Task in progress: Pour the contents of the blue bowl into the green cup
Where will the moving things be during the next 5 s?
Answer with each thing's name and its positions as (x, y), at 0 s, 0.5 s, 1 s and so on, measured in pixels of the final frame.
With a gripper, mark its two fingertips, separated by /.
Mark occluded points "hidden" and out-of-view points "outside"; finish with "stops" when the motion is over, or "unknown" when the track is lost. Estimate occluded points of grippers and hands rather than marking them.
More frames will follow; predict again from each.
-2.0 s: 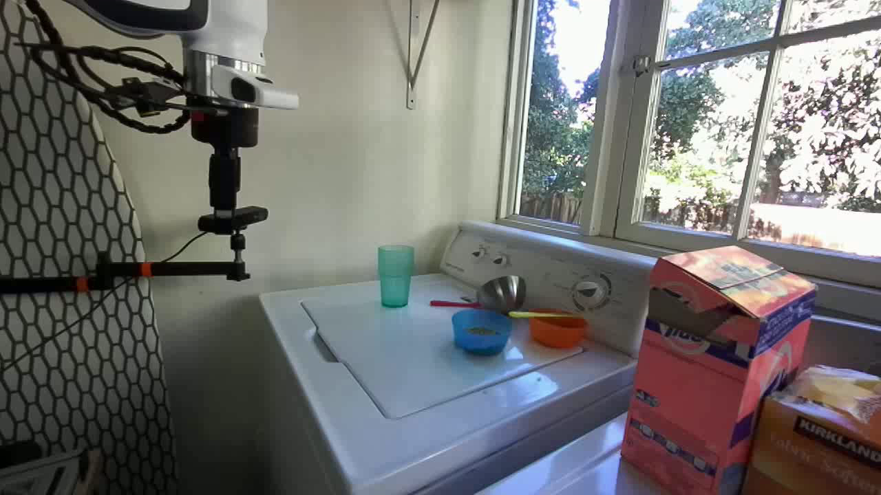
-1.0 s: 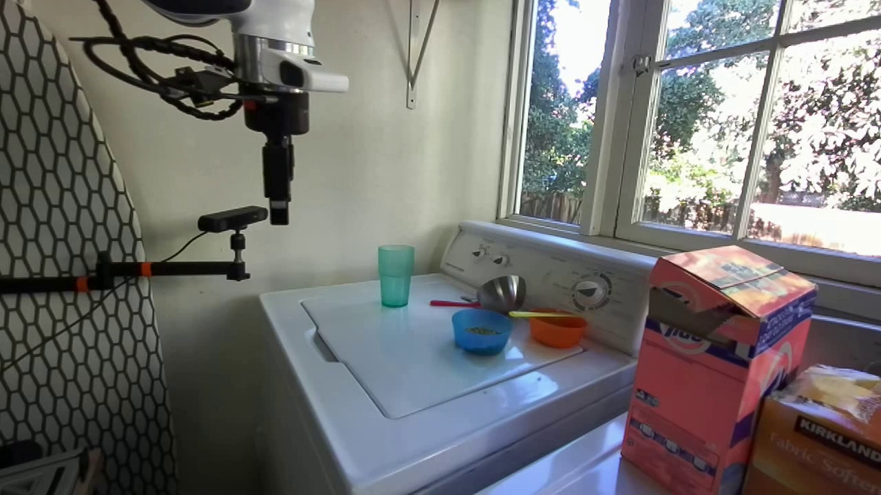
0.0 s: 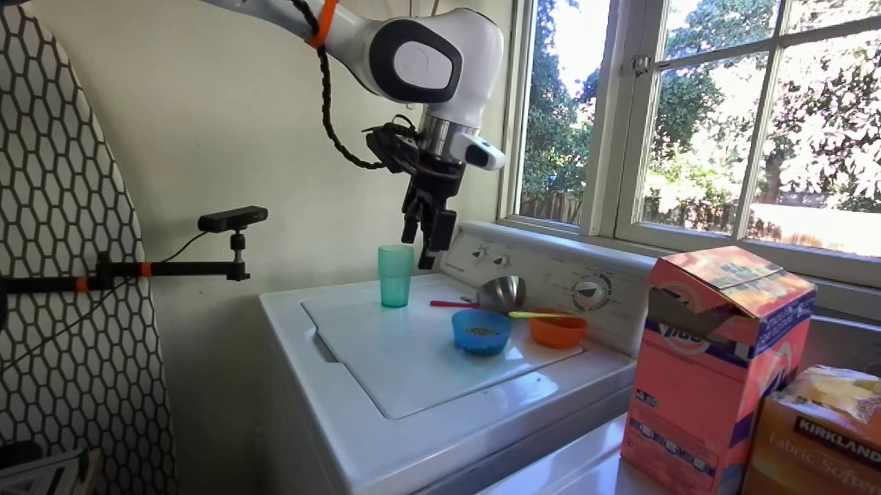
blue bowl: (482, 331) (482, 331) (482, 331) (482, 331) (482, 331) (482, 331) (481, 331) (478, 329) (466, 307) (450, 277) (431, 249)
gripper: (425, 269)/(408, 245) (434, 268)/(417, 244) (482, 306)/(467, 275) (501, 337)/(483, 303) (499, 345)/(479, 312) (496, 352)/(478, 324) (491, 350)/(481, 335) (490, 344)/(489, 343) (493, 324)/(492, 323) (479, 271)/(478, 270) (433, 244)/(433, 244)

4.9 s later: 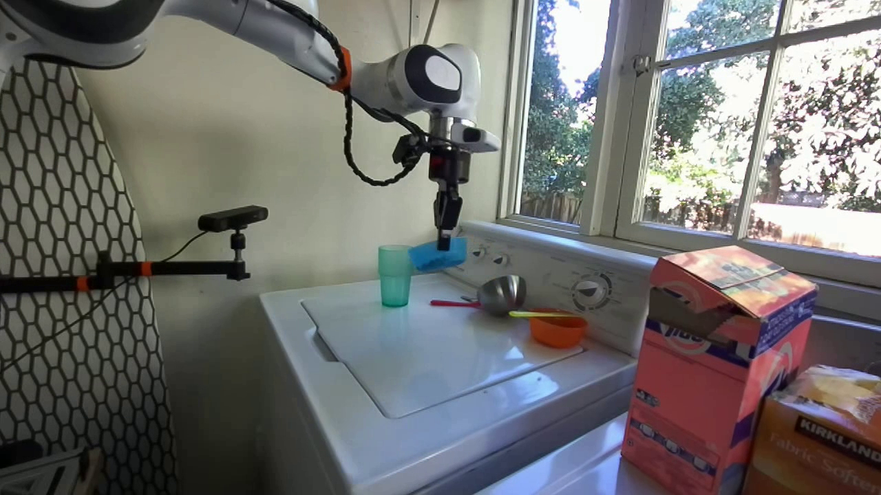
blue bowl: (438, 254) (416, 234) (413, 222) (413, 205) (413, 209) (413, 212) (410, 214) (406, 213) stops
gripper: (445, 251)/(444, 251) (422, 230)/(422, 230) (416, 214)/(416, 214) (416, 192)/(416, 193) (425, 200)/(425, 201) (423, 198)/(423, 199) (413, 201)/(413, 202) (407, 196)/(407, 197) stops

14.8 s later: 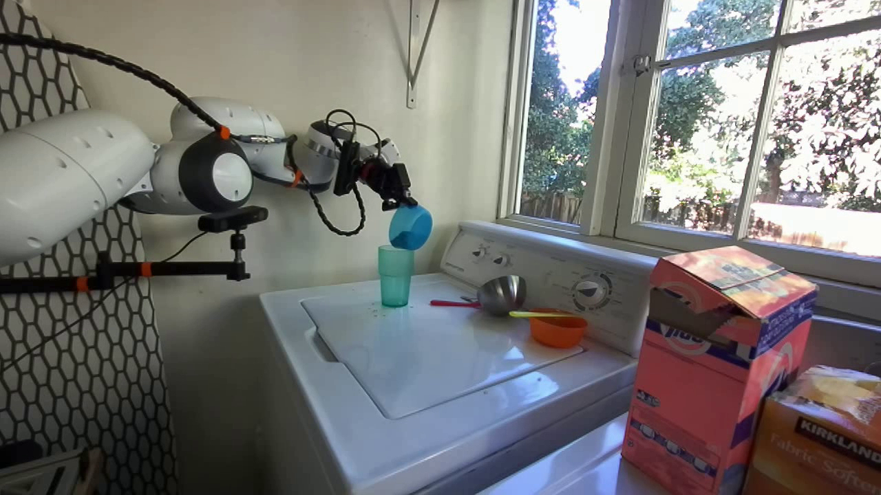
blue bowl: (410, 227) (409, 228) (407, 230) (406, 231) (405, 228) (401, 219) (390, 216) (387, 221) (395, 222) (403, 222) (410, 220)
gripper: (415, 203)/(415, 204) (417, 198)/(417, 199) (417, 200)/(416, 201) (409, 216)/(409, 217) (408, 215)/(408, 216) (403, 201)/(403, 201) (389, 203)/(389, 204) (386, 210)/(386, 211) (395, 212)/(395, 212) (400, 215)/(400, 215) (408, 214)/(408, 214)

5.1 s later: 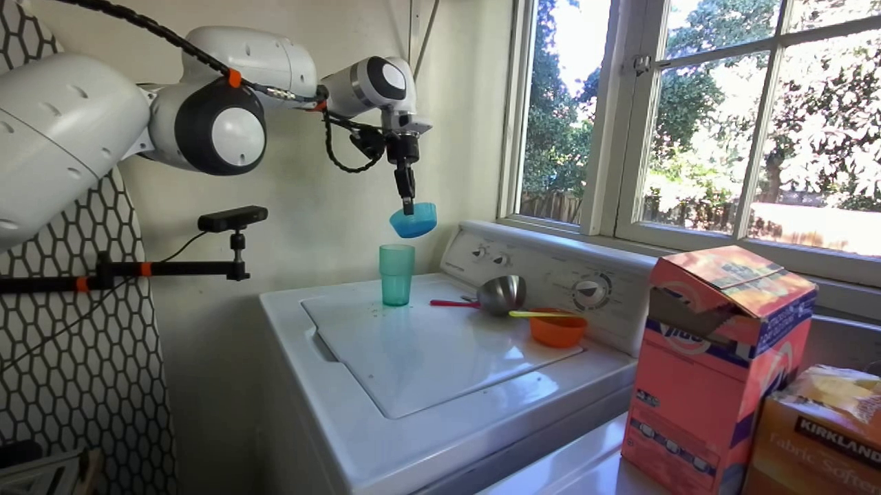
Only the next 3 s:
blue bowl: (413, 220) (426, 229) (428, 233) (444, 235) (447, 270) (438, 294) (427, 311)
gripper: (411, 214)/(412, 215) (420, 223)/(421, 223) (417, 231)/(418, 231) (433, 230)/(434, 230) (438, 268)/(439, 267) (422, 298)/(423, 297) (398, 316)/(408, 315)

